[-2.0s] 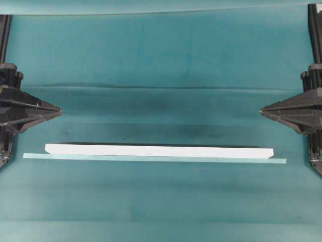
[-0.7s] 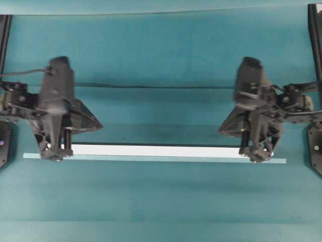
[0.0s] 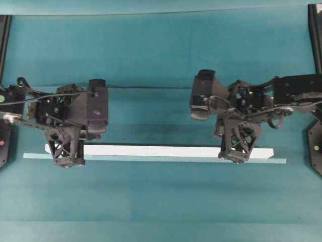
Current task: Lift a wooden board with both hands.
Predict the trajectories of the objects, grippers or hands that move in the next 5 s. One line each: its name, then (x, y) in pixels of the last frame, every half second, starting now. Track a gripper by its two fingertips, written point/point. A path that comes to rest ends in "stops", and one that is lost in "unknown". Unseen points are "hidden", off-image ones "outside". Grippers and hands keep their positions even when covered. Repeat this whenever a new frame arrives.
long white wooden board: (159, 151) (159, 151) (159, 151) (159, 151) (159, 151) (159, 151) (159, 150) (159, 150) (158, 147) (159, 141) (158, 134)
robot's left gripper: (102, 134)/(102, 136) (104, 118)/(105, 154) (108, 124)/(109, 158) (109, 132)/(109, 165) (112, 134)/(113, 166) (114, 136)/(115, 166) (112, 147)/(112, 153) (112, 147)/(112, 153) (107, 143)/(108, 149) (103, 137)/(104, 144) (103, 130)/(103, 137)
robot's right gripper: (213, 135)/(214, 133) (212, 154)/(212, 127) (207, 161)/(208, 126) (203, 163)/(203, 130) (204, 165)/(205, 134) (202, 166)/(203, 135) (204, 156)/(205, 148) (204, 156)/(205, 148) (206, 154)/(206, 146) (210, 145)/(210, 137) (211, 141)/(211, 131)

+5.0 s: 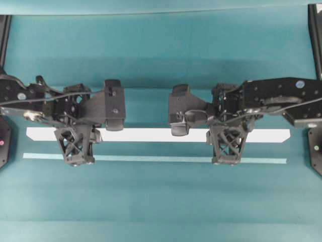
long white wooden board: (158, 135) (159, 128) (161, 121) (161, 115) (161, 108) (161, 101) (160, 101) (158, 112) (156, 124) (158, 133) (157, 138)
robot's left gripper: (103, 131)/(103, 137) (97, 124)/(98, 131) (97, 118)/(98, 125) (92, 109)/(92, 117) (84, 99)/(84, 108) (81, 94)/(82, 103) (82, 93)/(83, 102) (88, 106)/(89, 114) (92, 119)/(92, 126) (97, 129)/(98, 135) (100, 134)/(100, 140)
robot's right gripper: (211, 141)/(211, 132) (213, 133)/(213, 124) (218, 127)/(218, 117) (224, 120)/(224, 108) (223, 115)/(223, 103) (223, 109)/(223, 97) (223, 109)/(223, 96) (223, 119)/(224, 108) (218, 131)/(218, 121) (215, 138)/(215, 129) (209, 144)/(210, 135)

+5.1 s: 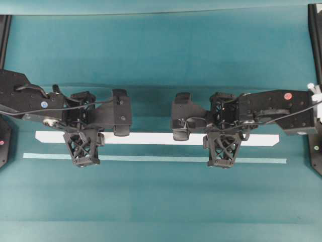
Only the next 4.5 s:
long white wooden board: (157, 138) (158, 142) (160, 150) stops
robot's left gripper: (100, 134)/(100, 140) (103, 137)/(103, 143) (103, 145)/(104, 151) (104, 147)/(105, 153) (106, 148)/(107, 153) (103, 143)/(104, 158) (103, 136)/(105, 167) (104, 126)/(107, 159) (103, 117)/(105, 152) (94, 102)/(94, 142)
robot's right gripper: (209, 144)/(210, 136) (209, 148)/(209, 140) (210, 156)/(210, 148) (209, 158)/(209, 150) (208, 158)/(208, 150) (205, 159)/(205, 148) (206, 167)/(207, 136) (204, 162)/(205, 129) (210, 150)/(212, 114) (226, 137)/(226, 97)

